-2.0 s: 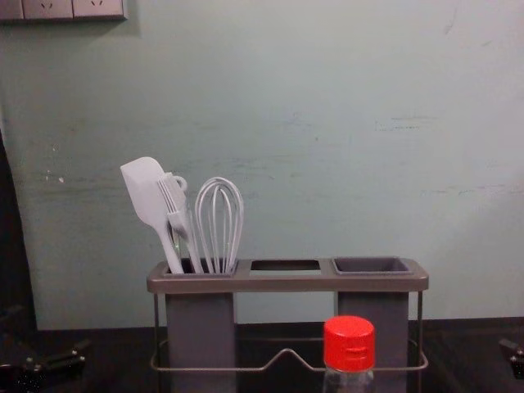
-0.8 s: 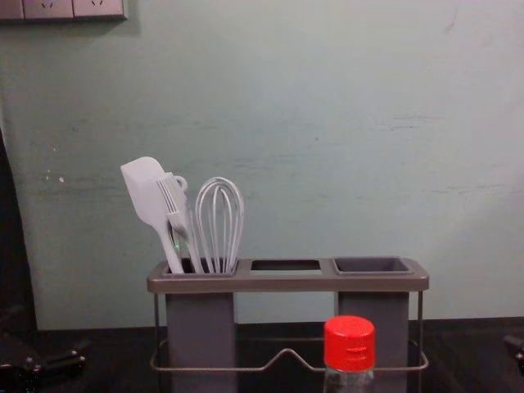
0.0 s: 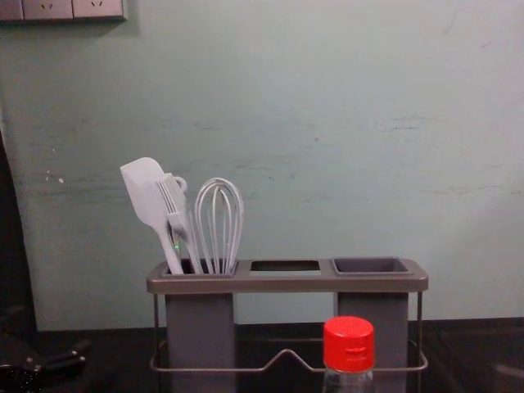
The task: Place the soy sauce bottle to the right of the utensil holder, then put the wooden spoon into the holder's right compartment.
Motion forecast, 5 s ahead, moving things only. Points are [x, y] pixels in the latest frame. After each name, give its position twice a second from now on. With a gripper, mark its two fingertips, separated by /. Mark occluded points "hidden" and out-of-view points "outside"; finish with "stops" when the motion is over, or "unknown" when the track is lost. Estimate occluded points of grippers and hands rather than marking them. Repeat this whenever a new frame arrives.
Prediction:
red-capped soy sauce bottle: [349, 368] [349, 368] [349, 368] [349, 368] [352, 364] [359, 357] hidden [519, 342] [506, 335] [486, 324] [480, 327]
robot's right gripper: [504, 385]/outside [378, 373]/[411, 317] [317, 376]/[356, 321] [315, 369]/[352, 319] [323, 356]/[343, 329] [333, 337]/[348, 316] [503, 296]/[513, 279] outside [490, 258]/[504, 249] [470, 255]/[485, 247] [464, 269]/[479, 261]

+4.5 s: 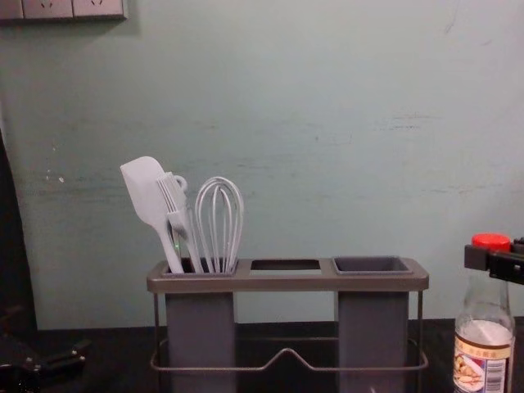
red-capped soy sauce bottle: [486, 324] [480, 327] [474, 331] stops
robot's right gripper: [470, 255]/[485, 247] [464, 269]/[479, 261] [455, 271]/[470, 262] [451, 272]/[472, 259] [459, 251]/[497, 226] [473, 220]/[511, 184] outside outside outside outside outside

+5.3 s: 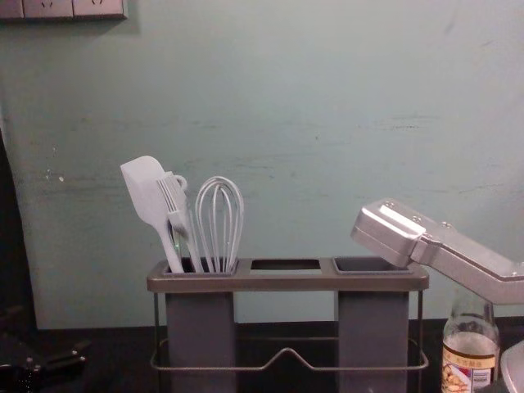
wooden spoon: hidden hidden hidden hidden [409, 306] [393, 262] [368, 188] [348, 151] [338, 167] [336, 176] [344, 184]
robot's right gripper: outside outside outside outside [330, 387]/[367, 337] [330, 123]/[377, 92] [298, 69]/[344, 48] [288, 103]/[330, 82] [278, 114]/[318, 93] [274, 129]/[314, 108] [298, 131]/[337, 107]

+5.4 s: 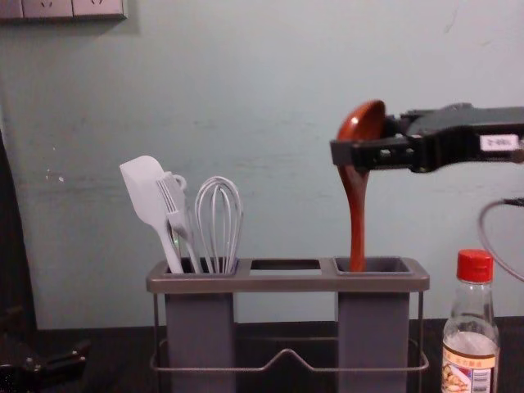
wooden spoon: [357, 201] [372, 244] [371, 265] [370, 270] [379, 272] [390, 273] [396, 274] stops
robot's right gripper: [336, 153]/[373, 128] [363, 202]/[397, 175] [357, 230]/[391, 203] [353, 236]/[387, 209] [352, 244]/[391, 212] [352, 242]/[392, 210] [372, 199]/[418, 165] [403, 176]/[461, 138] [434, 198]/[510, 149] [445, 283]/outside [480, 348]/outside

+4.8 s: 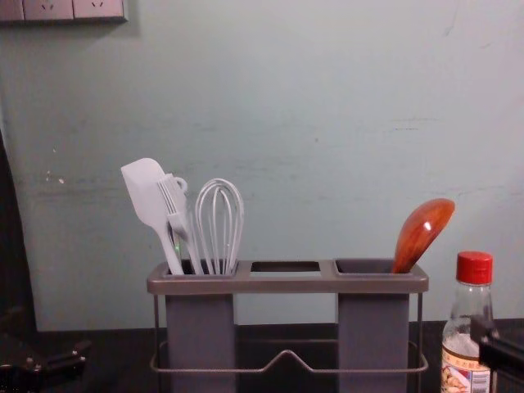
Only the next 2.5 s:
robot's right gripper: [476, 323]/outside [467, 374]/outside [457, 391]/outside stops

